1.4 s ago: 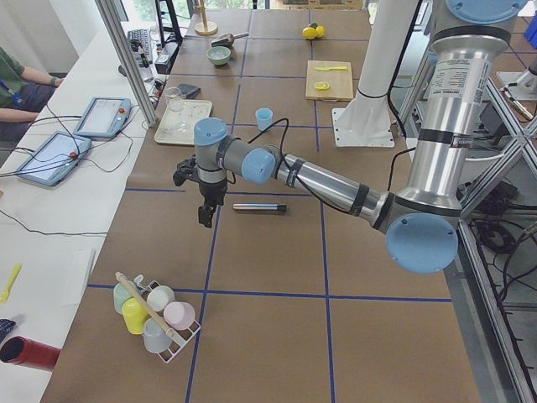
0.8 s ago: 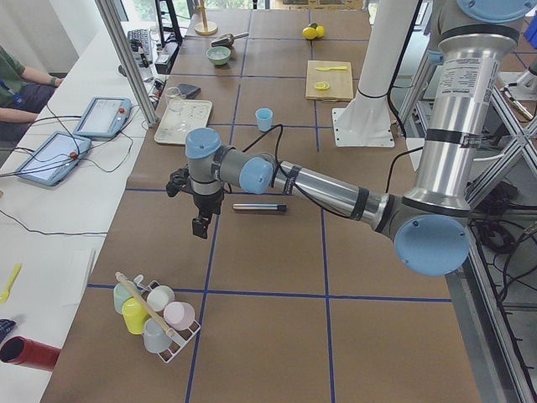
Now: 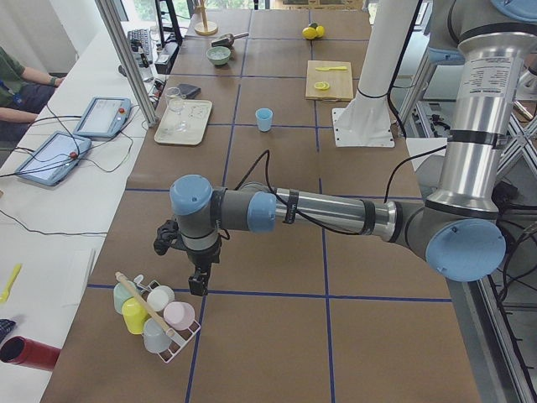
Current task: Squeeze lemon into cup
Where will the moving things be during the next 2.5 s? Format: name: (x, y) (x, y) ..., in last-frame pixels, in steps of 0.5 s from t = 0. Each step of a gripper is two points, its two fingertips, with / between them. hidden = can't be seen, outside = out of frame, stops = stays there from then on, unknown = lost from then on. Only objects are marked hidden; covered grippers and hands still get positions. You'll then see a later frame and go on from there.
robot's left gripper: (202, 290)/(214, 262) (217, 299)/(226, 269) (214, 293)/(225, 264) (213, 289)/(225, 260) stops
robot's right gripper: (255, 12)/(256, 5) (257, 11)/(258, 5) (258, 10)/(259, 4) (259, 10)/(261, 4) (261, 9)/(263, 3) (266, 8)/(268, 2)

